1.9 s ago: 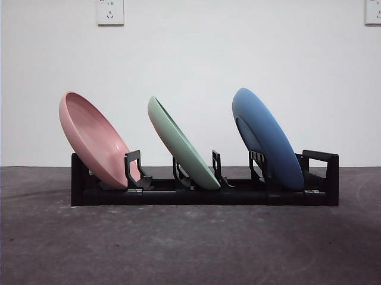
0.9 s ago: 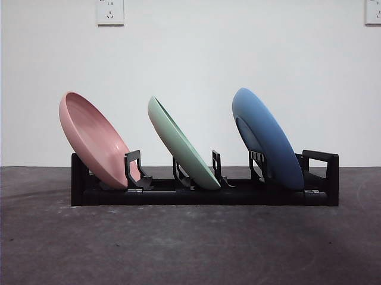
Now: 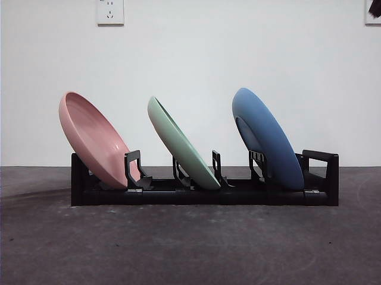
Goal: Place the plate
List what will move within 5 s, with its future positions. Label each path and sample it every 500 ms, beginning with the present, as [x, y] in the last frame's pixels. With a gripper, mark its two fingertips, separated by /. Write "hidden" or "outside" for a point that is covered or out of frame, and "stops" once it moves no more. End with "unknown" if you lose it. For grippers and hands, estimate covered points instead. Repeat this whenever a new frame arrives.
blue plate: [268, 139] [268, 139] [268, 139] [266, 137] [259, 105] [261, 22] [330, 22] [283, 128] [225, 203] [194, 226] [188, 234]
right gripper: [354, 0]/[372, 15] [319, 18]/[362, 47] [246, 55]/[278, 75] [228, 82]/[246, 88] [226, 66]/[236, 62] outside outside [225, 136]/[233, 126] [182, 212]/[189, 201] [164, 254]/[173, 227] [123, 207]/[150, 180]

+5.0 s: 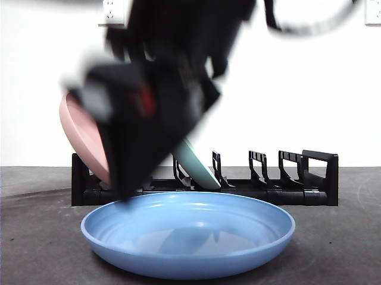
pink plate: [99, 140] [99, 140] [99, 140] [99, 140] [98, 139] [85, 117] [66, 78] [54, 54] [51, 51] [67, 107] [100, 176]
left gripper: outside outside [30, 60]/[63, 52] [53, 91]/[82, 93] [62, 97]/[77, 98] [56, 73]/[63, 75] [34, 39]/[40, 42] outside outside outside outside
right gripper: [121, 205]/[149, 178] [222, 20]/[246, 29] [299, 43]/[322, 52] [299, 43]/[322, 52] [300, 45]/[323, 53] [302, 46]/[325, 55] stops

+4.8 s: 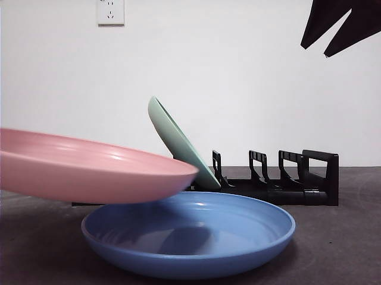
pink plate: [82, 166] [132, 194] [180, 221] [184, 223] stops
green plate: [183, 144] [183, 144] [183, 144] [183, 144] [183, 144] [183, 144] [183, 144] [183, 144] [183, 146] [174, 89] [180, 58]
left gripper: outside outside [82, 207]/[93, 204] [60, 180]/[89, 160] [0, 62]/[14, 46] outside outside outside outside outside outside
right gripper: [303, 48]/[326, 56] [303, 48]/[327, 56] [304, 48]/[327, 57] [303, 48]/[327, 57] [277, 41]/[299, 55] [204, 37]/[227, 60] [144, 70]/[169, 88] [139, 96]/[165, 109] [147, 109]/[157, 108] [145, 43]/[154, 40] outside

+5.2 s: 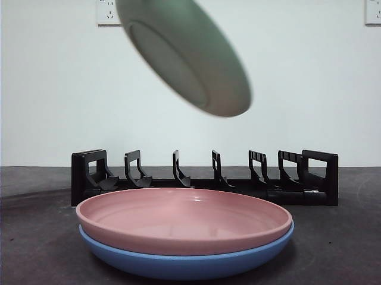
green plate: [183, 46] [255, 54] [211, 142] [188, 193] [185, 212] stops
right gripper: outside [228, 13]/[234, 4] [180, 139]/[187, 129] [152, 206]/[162, 190] [168, 189]/[186, 165] [263, 55]/[277, 56] [323, 61]/[326, 62] [321, 57]/[324, 58] stops

